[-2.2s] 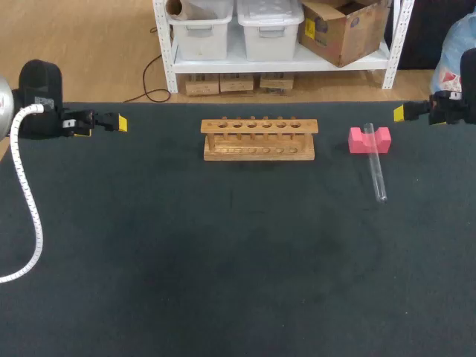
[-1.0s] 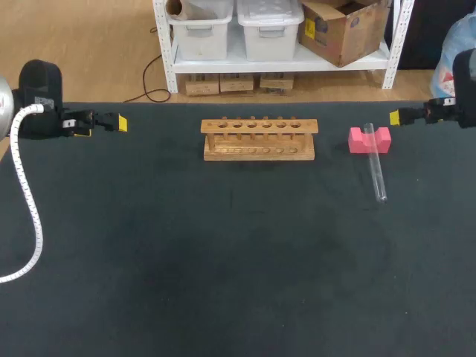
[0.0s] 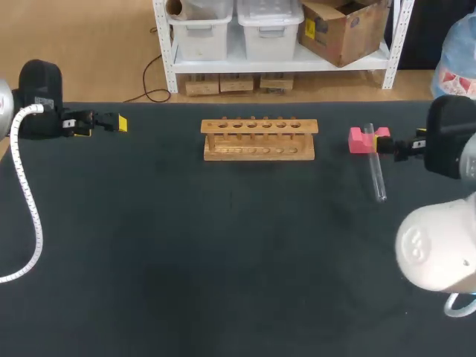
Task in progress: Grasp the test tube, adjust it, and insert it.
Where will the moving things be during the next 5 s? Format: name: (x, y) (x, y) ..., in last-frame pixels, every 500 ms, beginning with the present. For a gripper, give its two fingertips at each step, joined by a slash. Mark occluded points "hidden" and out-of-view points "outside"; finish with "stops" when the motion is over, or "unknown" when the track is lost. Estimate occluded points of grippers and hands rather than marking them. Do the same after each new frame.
clear glass test tube: (375, 163) (375, 163) (375, 163) (375, 163) (375, 163) (375, 163) (375, 163) (375, 163) (375, 163) (376, 161) (377, 152)
robot's right gripper: (377, 140)/(417, 135) (364, 153)/(405, 148) (354, 164)/(395, 159) (350, 165)/(390, 160) (349, 163)/(389, 158) (352, 161)/(392, 158) (357, 163)/(396, 158) (366, 163)/(385, 160) (367, 164)/(383, 162) (372, 164)/(381, 163) (372, 153)/(381, 152)

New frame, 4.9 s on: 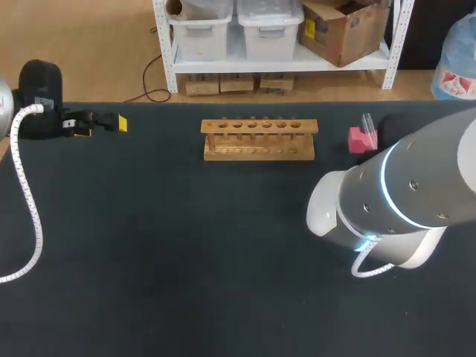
clear glass test tube: (376, 154) (376, 144) (363, 140) (343, 138) (318, 140) (301, 143) (294, 142) (289, 142) hidden hidden hidden
robot's right gripper: (371, 155)/(380, 154) (371, 144)/(380, 144) (359, 140)/(369, 140) (337, 142)/(346, 142) (312, 139)/(322, 138) (293, 143)/(302, 142) (287, 143)/(296, 142) (285, 144)/(295, 143) stops

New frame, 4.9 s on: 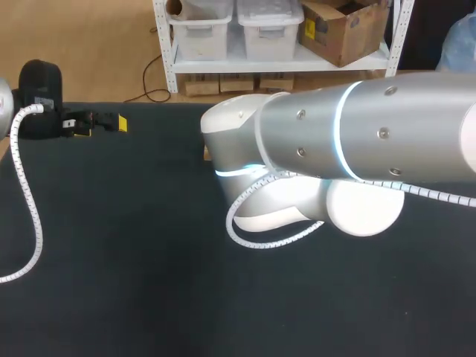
robot's right gripper: (282, 145)/(291, 145) (282, 146)/(291, 145) (282, 148)/(291, 147) (280, 147)/(289, 146) (281, 147)/(290, 146) (282, 149)/(291, 147) (283, 147)/(292, 146) (285, 145)/(294, 143) (290, 145)/(299, 143) (292, 135)/(301, 134) (301, 122)/(311, 122)

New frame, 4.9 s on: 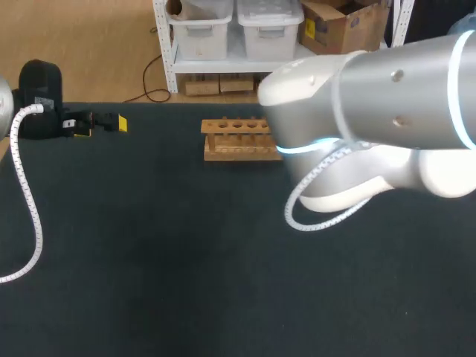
clear glass test tube: hidden (305, 118) (299, 121) (305, 129) (305, 134) (305, 138) (306, 142) (307, 148) (306, 151) (305, 153) (306, 143)
robot's right gripper: (297, 121)/(307, 120) (298, 122)/(306, 121) (291, 122)/(300, 122) (300, 138)/(310, 138) (300, 148)/(310, 148) (300, 147)/(309, 147) (301, 148)/(311, 147) (302, 153)/(311, 152) (300, 157)/(309, 156) (300, 159)/(309, 158) (299, 149)/(309, 149)

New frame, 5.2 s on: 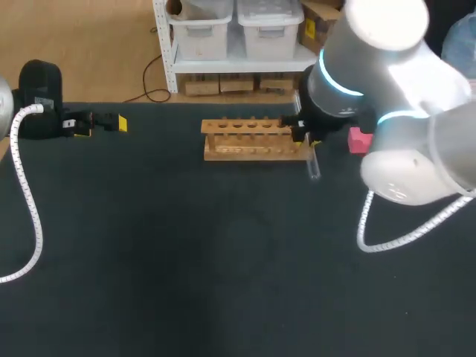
clear glass test tube: (307, 136) (319, 112) (315, 97) (315, 94) (317, 93) (316, 91) (324, 85) (323, 73) (315, 65) (299, 67) (288, 71)
robot's right gripper: (301, 141)/(311, 140) (311, 114)/(320, 115) (308, 101)/(316, 100) (305, 98)/(313, 97) (308, 97)/(316, 97) (308, 96)/(316, 95) (313, 87)/(320, 85) (311, 75)/(317, 72) (302, 69)/(307, 66) (286, 71)/(289, 67) (273, 72)/(276, 68)

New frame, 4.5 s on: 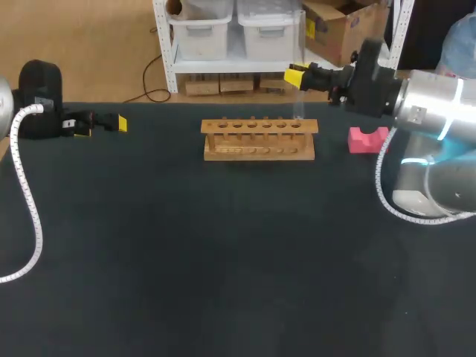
clear glass test tube: (299, 67) (288, 71) (278, 76) (272, 79) (274, 80) (274, 80) (277, 80) (278, 80) (280, 77) stops
robot's right gripper: (286, 71)/(289, 67) (273, 72)/(276, 68) (265, 79)/(268, 74) (256, 83)/(261, 78) (262, 82)/(268, 78) (264, 81)/(271, 78) (267, 80)/(275, 78) (267, 82)/(275, 79) (270, 77)/(277, 74) stops

